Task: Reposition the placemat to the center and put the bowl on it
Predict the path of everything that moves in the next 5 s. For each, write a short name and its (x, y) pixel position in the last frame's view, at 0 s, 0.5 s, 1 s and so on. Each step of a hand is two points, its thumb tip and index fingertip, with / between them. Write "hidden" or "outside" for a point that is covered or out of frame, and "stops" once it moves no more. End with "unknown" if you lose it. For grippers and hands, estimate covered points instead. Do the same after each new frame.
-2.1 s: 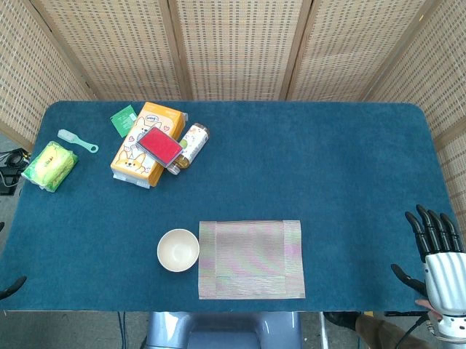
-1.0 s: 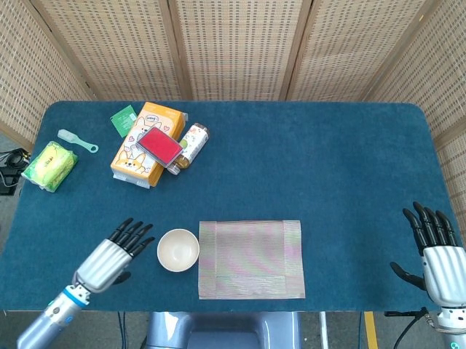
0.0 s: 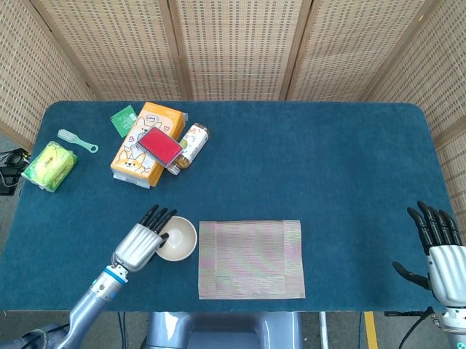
cream bowl: (175, 238) (121, 210) (108, 208) stops
left robot hand: (160, 248)/(167, 237) (108, 231)/(112, 222) (102, 232)/(102, 191) (129, 259)/(136, 222) (169, 294)/(183, 279) (184, 295)/(198, 283) (195, 293)/(207, 283) (199, 294)/(210, 285) (200, 295)/(210, 286) (204, 293)/(213, 285) (208, 291)/(214, 286)

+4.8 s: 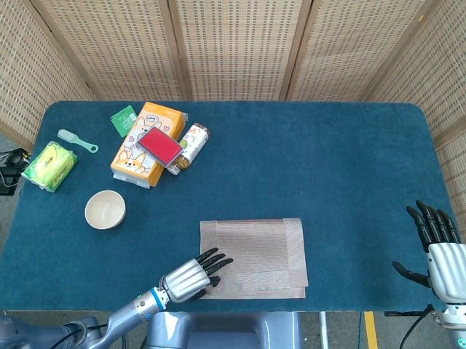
beige woven placemat: (253, 259) (254, 257) (255, 257) (253, 256) (253, 240) (247, 223) (243, 220) stops
left robot hand: (207, 292)/(215, 286) (209, 289)/(213, 286) (210, 286)/(214, 284) (217, 244)/(220, 242) (210, 194)/(213, 187) (195, 171)/(195, 144) (163, 168)/(156, 120) (103, 197)/(88, 142) (63, 231)/(46, 177) (68, 236)/(56, 182) (68, 236)/(55, 182)
right robot hand: (393, 262)/(407, 207) (393, 262)/(407, 207) (392, 262)/(406, 207) (391, 260)/(405, 205) (391, 257)/(405, 203) (390, 256)/(401, 202) (381, 261)/(382, 208) (347, 277)/(329, 232) (313, 287)/(280, 253) (301, 284)/(267, 256) (294, 282)/(261, 257)

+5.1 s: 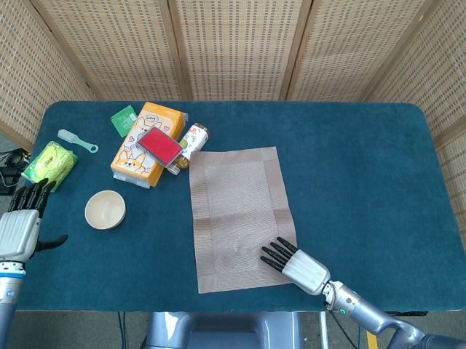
beige woven placemat: (243, 221) (240, 216) (241, 217) (243, 218) (263, 223) (287, 217) (290, 208) stops
left robot hand: (68, 236)/(55, 182) (68, 237)/(57, 182) (70, 238)/(59, 184) (73, 239)/(63, 186) (75, 240)/(68, 187) (77, 240)/(70, 187) (77, 238)/(72, 186) (96, 237)/(98, 187) (149, 231)/(172, 189) (186, 228)/(220, 200) (207, 229)/(241, 206)
right robot hand: (293, 282)/(261, 257) (283, 268)/(257, 246) (288, 265)/(273, 250) (292, 267)/(283, 255) (327, 249)/(319, 238) (352, 210)/(345, 201) (340, 181)/(328, 167) (355, 195)/(342, 163) (374, 244)/(383, 193) (379, 246)/(389, 195) (378, 246)/(388, 195)

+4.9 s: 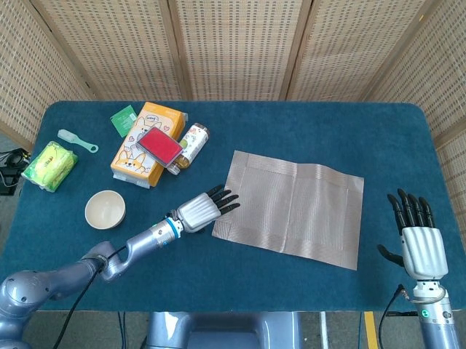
beige woven placemat: (290, 209) (292, 209) (295, 209) (297, 209) (292, 210) (273, 217) (251, 228) (235, 237) (227, 241) (223, 243) (221, 244)
left robot hand: (205, 229)/(240, 205) (218, 232)/(249, 211) (225, 233)/(251, 215) (232, 229)/(244, 219) (227, 226)/(234, 222) (209, 237)/(215, 232) (187, 256)/(193, 252) (172, 271)/(178, 265) (164, 277)/(172, 267) (153, 284)/(176, 258) (136, 275)/(167, 234)

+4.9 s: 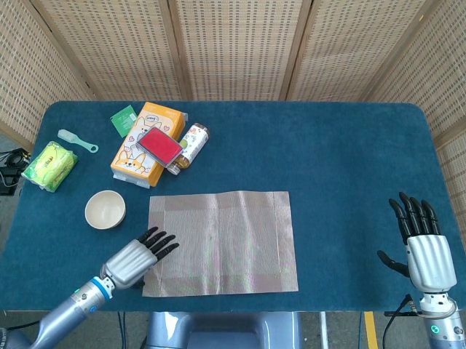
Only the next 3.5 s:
cream bowl: (105, 209) (105, 209) (105, 209) (116, 207) (141, 211) (204, 237) (212, 240) (210, 242)
left robot hand: (143, 284)/(178, 244) (105, 239)/(119, 193) (92, 238)/(98, 211) (104, 232)/(108, 217) (128, 232)/(130, 226) (186, 251)/(190, 247) (191, 253)/(200, 242) (181, 252)/(207, 211)

